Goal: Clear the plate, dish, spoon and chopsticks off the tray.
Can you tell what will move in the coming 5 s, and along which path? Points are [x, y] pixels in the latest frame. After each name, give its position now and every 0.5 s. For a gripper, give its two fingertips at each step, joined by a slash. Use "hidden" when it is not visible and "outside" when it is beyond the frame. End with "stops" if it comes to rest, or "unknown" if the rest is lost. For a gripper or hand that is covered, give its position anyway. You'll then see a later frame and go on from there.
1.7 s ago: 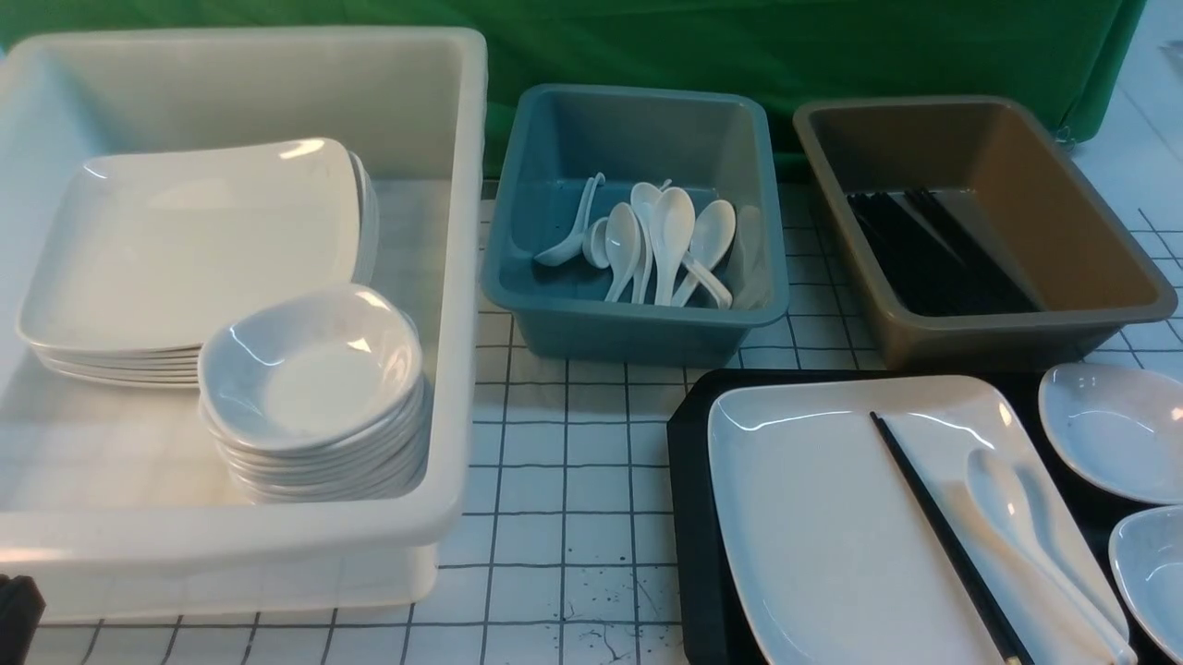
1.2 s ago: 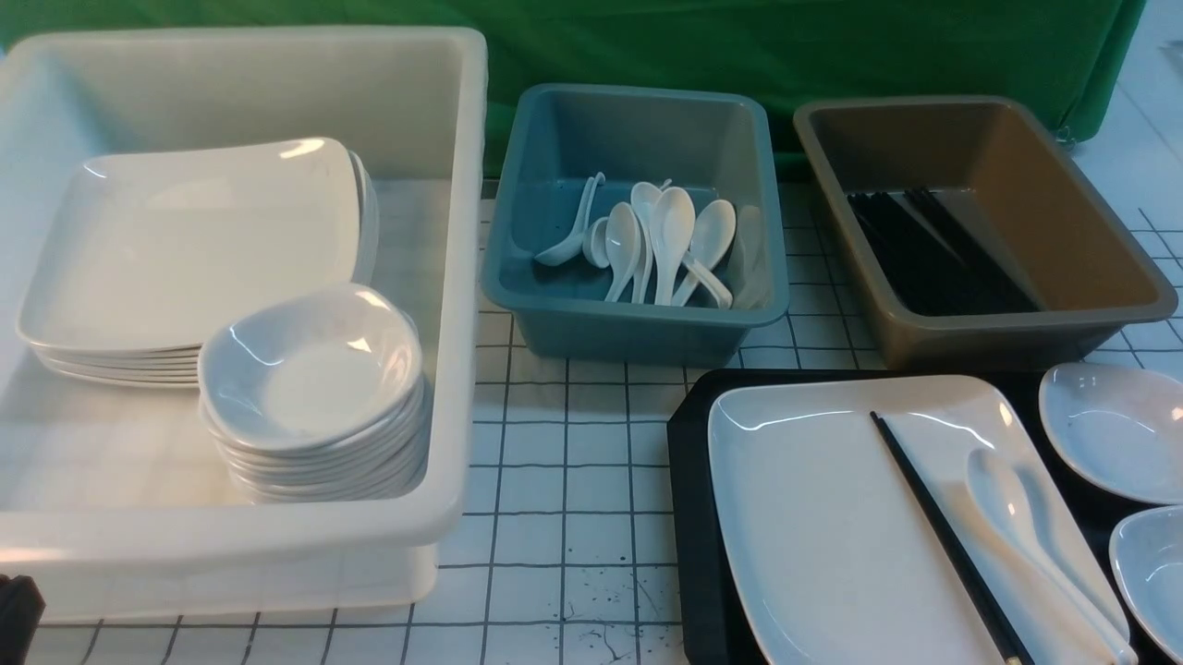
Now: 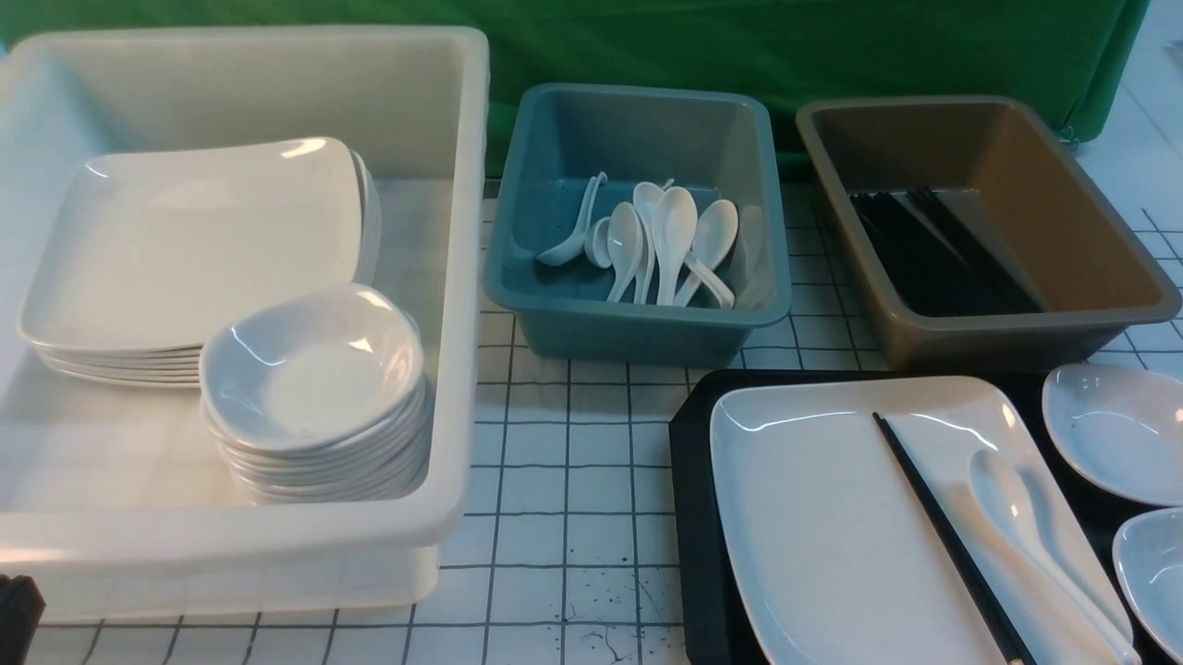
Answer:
white spoon: [1037, 543] [1037, 543] [1037, 543] [1037, 543] [1045, 469] [1052, 395] [913, 276] [677, 126] [630, 255] stops
robot's right gripper: outside outside [1087, 567]/[1144, 553] [1026, 574]/[1072, 554] [1013, 597]/[1056, 577] [1051, 544]/[1071, 535] [898, 230]/[917, 226] [655, 179]/[672, 175] [651, 198]/[688, 188] [894, 218]/[899, 216] [1012, 619]/[1026, 613]

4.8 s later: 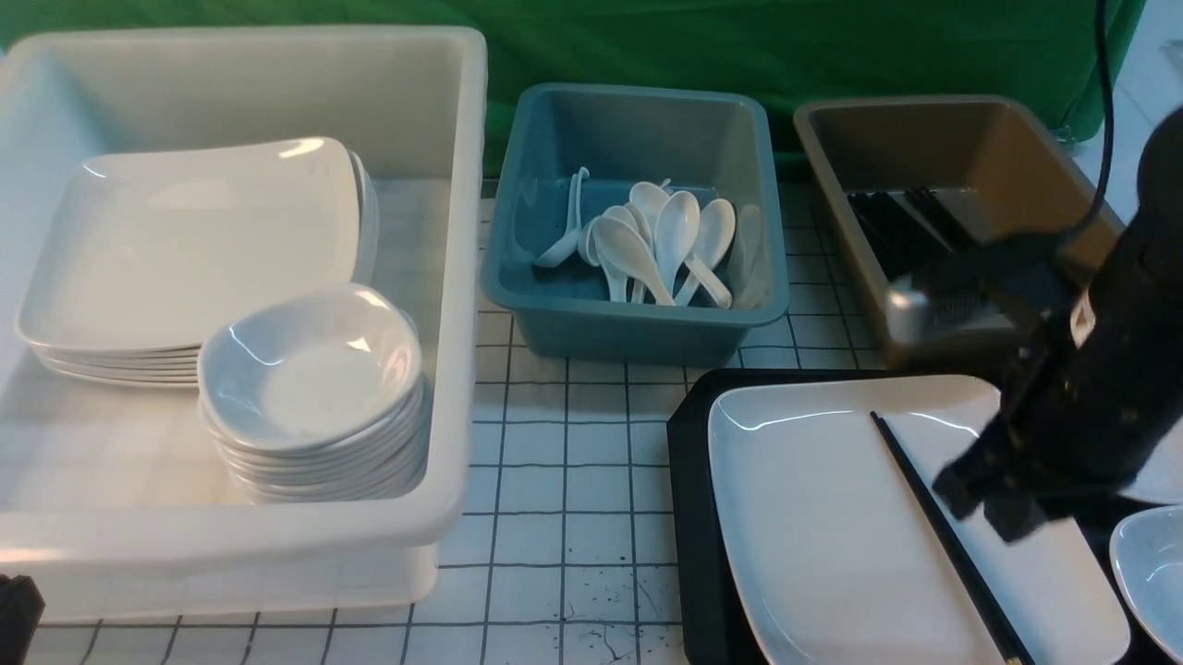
black chopsticks: [956, 547] [956, 547] [957, 553] [990, 524] [1043, 306] [1028, 163] [979, 218] [950, 251] stops
robot's left gripper: [16, 591]/[21, 591] [16, 591]/[21, 591] [16, 591]/[21, 591] [16, 591]/[21, 591] [16, 591]/[21, 591] [16, 591]/[21, 591] [16, 591]/[21, 591] [16, 591]/[21, 591] [16, 591]/[21, 591] [15, 575]/[20, 574] [21, 530]/[20, 527]
robot's right gripper: [998, 508]/[1004, 505] [976, 614]/[1028, 590] [966, 639]/[1016, 615] [1032, 638]/[1049, 628] [1058, 292]/[1079, 285] [958, 187]/[974, 184] [912, 241]/[947, 235] [1084, 224]/[1085, 224] outside outside outside

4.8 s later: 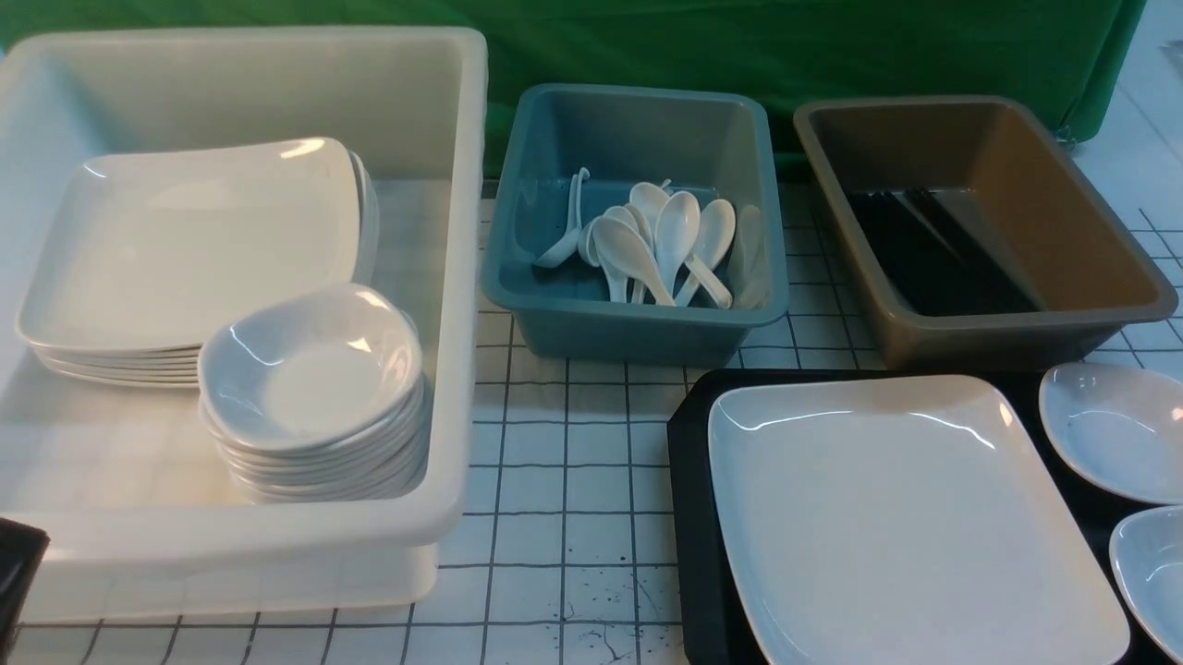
white square plate: [906, 526] [906, 526] [906, 526] [906, 526] [907, 526] [910, 524] [912, 522] [915, 518] [919, 514] [924, 510] [929, 505]
robot's left gripper: [20, 538]/[19, 535] outside [497, 479]/[500, 478] outside outside [767, 643]/[841, 621] [765, 633]/[837, 610] [767, 613]/[824, 587] [769, 606]/[813, 585] [776, 600]/[793, 592] [784, 574]/[793, 571]

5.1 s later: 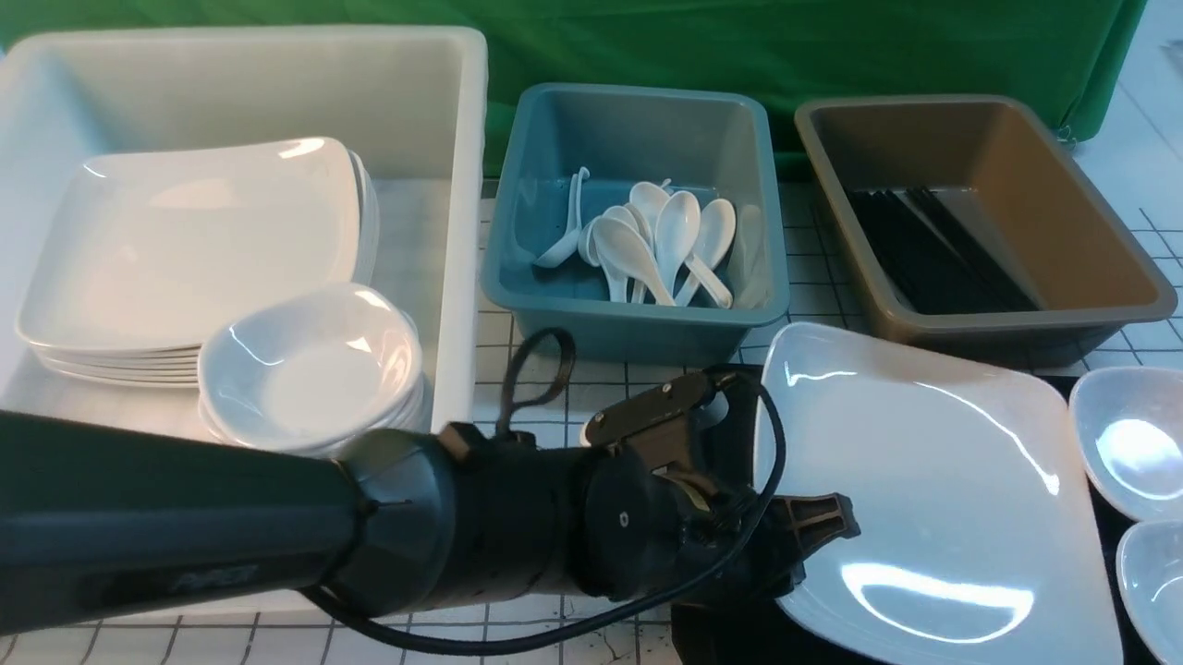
white square plate: [930, 504] [924, 501] [919, 490] [914, 464] [910, 438] [781, 250] [604, 75] [219, 65] [131, 111] [155, 180] [173, 201]
small white dish: [1168, 595] [1173, 613] [1176, 624] stops
small white dish: [1142, 443] [1150, 466] [1154, 479] [1150, 474] [1146, 470] [1140, 468] stops
robot's left gripper: [786, 569]/[794, 567] [790, 556]/[793, 555] [776, 516]/[779, 516] [736, 445]/[740, 444] [742, 394]/[746, 393] [731, 278]/[735, 277] [340, 2]/outside outside outside outside [20, 254]/[24, 251]

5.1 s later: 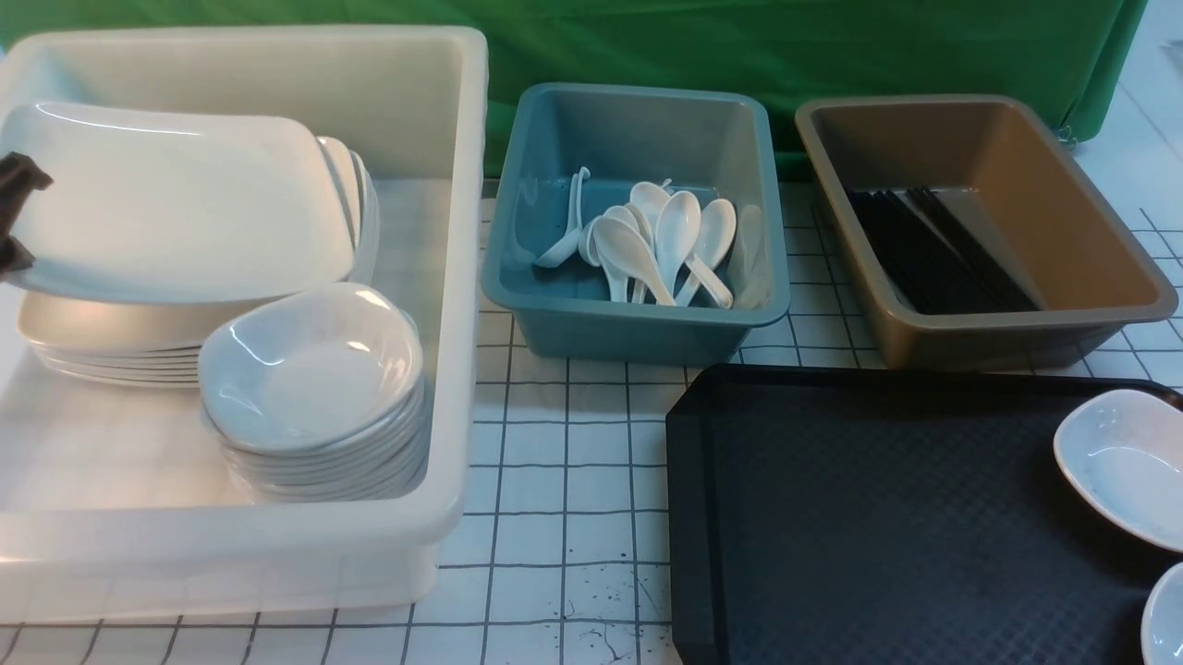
white square plate: [177, 205] [196, 236] stops
robot's left gripper: [12, 253]/[21, 245] outside/[40, 235] [14, 279]/[14, 279] [66, 347]/[66, 347] [24, 265]/[24, 265] [330, 222]/[330, 222] [727, 460]/[734, 461] [849, 578]/[913, 591] [764, 415]/[770, 417] [538, 367]/[539, 368] [452, 411]/[453, 412]

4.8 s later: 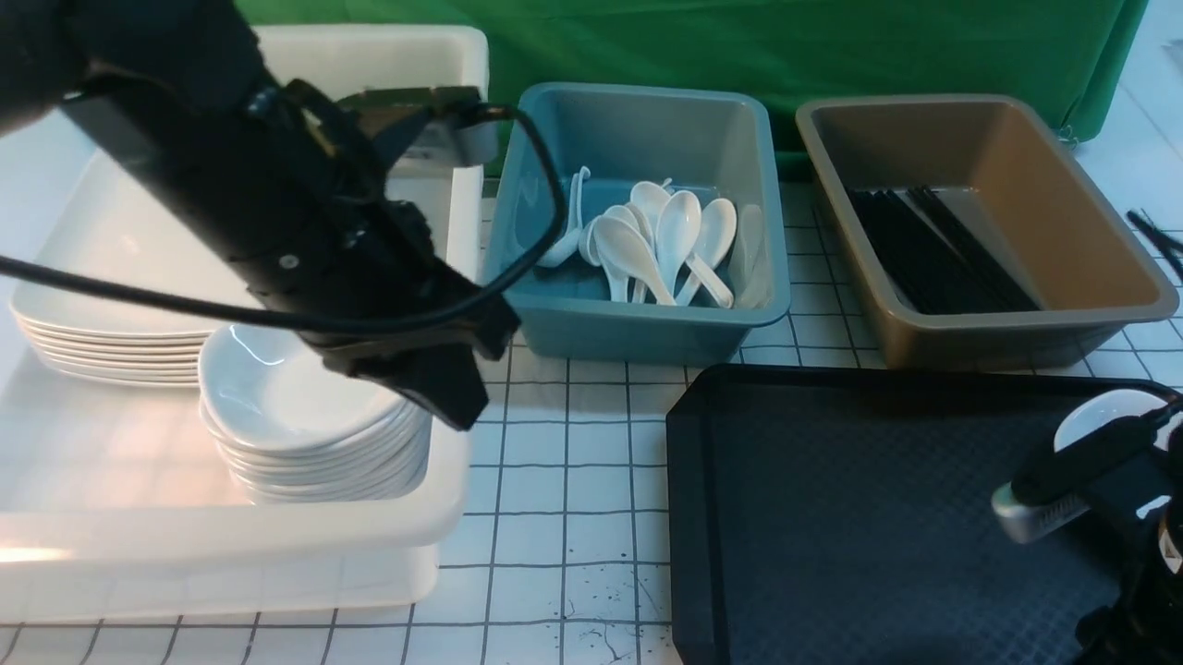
small white dish: hidden hidden hidden [1036, 522] [468, 433] [259, 384] [290, 362] [303, 357] stops
robot's left gripper: [471, 401]/[472, 401] [485, 370]/[486, 370] [350, 328]/[352, 328] [192, 262]/[194, 262] outside outside outside outside outside [90, 191]/[91, 191] [243, 323]/[244, 323]
robot's right gripper: outside outside outside [1122, 565]/[1129, 560] [572, 423]/[576, 412] [293, 461]/[292, 452] [337, 442]/[334, 431] [315, 432]/[321, 343] [770, 122]/[772, 118] [1165, 442]/outside [1077, 538]/[1117, 503]

